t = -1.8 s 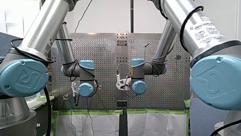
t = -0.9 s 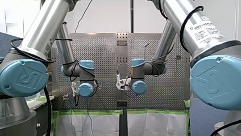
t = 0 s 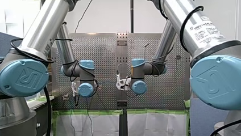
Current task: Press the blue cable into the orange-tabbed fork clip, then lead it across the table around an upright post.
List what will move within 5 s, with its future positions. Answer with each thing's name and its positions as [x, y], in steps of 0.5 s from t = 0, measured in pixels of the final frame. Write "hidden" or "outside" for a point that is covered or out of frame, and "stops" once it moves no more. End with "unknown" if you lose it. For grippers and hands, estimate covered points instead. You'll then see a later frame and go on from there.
thin blue cable: [88, 101] [88, 101] [88, 101] [88, 101] [88, 101] [87, 102] [85, 102] [82, 103] [81, 102] [81, 101] [83, 102]
robot's left gripper: [95, 83] [95, 83] [95, 83] [95, 83] [95, 83] [94, 87] [91, 91] [86, 91] [86, 88] [87, 86] [86, 91]
robot's right gripper: [129, 80] [129, 80] [129, 80] [129, 80] [129, 80] [129, 80] [131, 85] [132, 97] [130, 91] [124, 87] [125, 91]

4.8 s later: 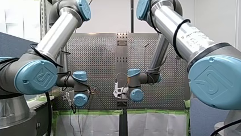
thin blue cable: [82, 102] [83, 103] [84, 102] [85, 101] [85, 100] [85, 99] [84, 99] [83, 98] stops
robot's left gripper: [87, 88] [87, 94] [88, 94] [88, 94] [87, 93] [86, 92] [85, 92] [84, 92] stops
robot's right gripper: [124, 91] [126, 89] [125, 90] [122, 94] [119, 90] [119, 90] [120, 91] [122, 91] [122, 91] stops

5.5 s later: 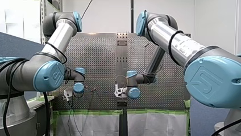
robot's left gripper: [80, 90] [80, 92] [81, 94] [82, 93] [82, 92] [82, 90] [81, 88] [80, 92] [81, 91] [84, 86] [85, 86]
robot's right gripper: [124, 91] [124, 94] [127, 93] [129, 93] [130, 91] stops

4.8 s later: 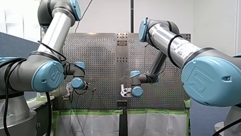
thin blue cable: [83, 94] [83, 94] [83, 95] [85, 95] [86, 95] [87, 95] stops
robot's left gripper: [86, 86] [83, 87] [83, 90] [86, 92] [93, 91] [92, 91] [91, 90] [92, 90] [97, 94] [96, 92] [95, 92]

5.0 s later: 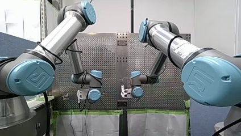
robot's left gripper: [95, 92] [94, 92] [91, 92] [93, 92] [95, 92] [100, 92] [101, 89] [100, 91] [100, 90] stops

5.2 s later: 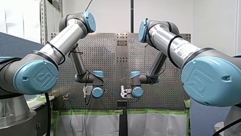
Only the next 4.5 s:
thin blue cable: [89, 96] [90, 95] [91, 95] [92, 91] [93, 88] [94, 84] [95, 81] [96, 79] [98, 77] [99, 75]
robot's left gripper: [100, 87] [100, 87] [100, 86] [100, 77] [100, 70] [100, 62] [101, 54] [103, 52] [106, 49] [111, 45]
robot's right gripper: [132, 93] [132, 93] [132, 92] [131, 83] [131, 70] [131, 62] [131, 55] [131, 46] [133, 39] [136, 35]

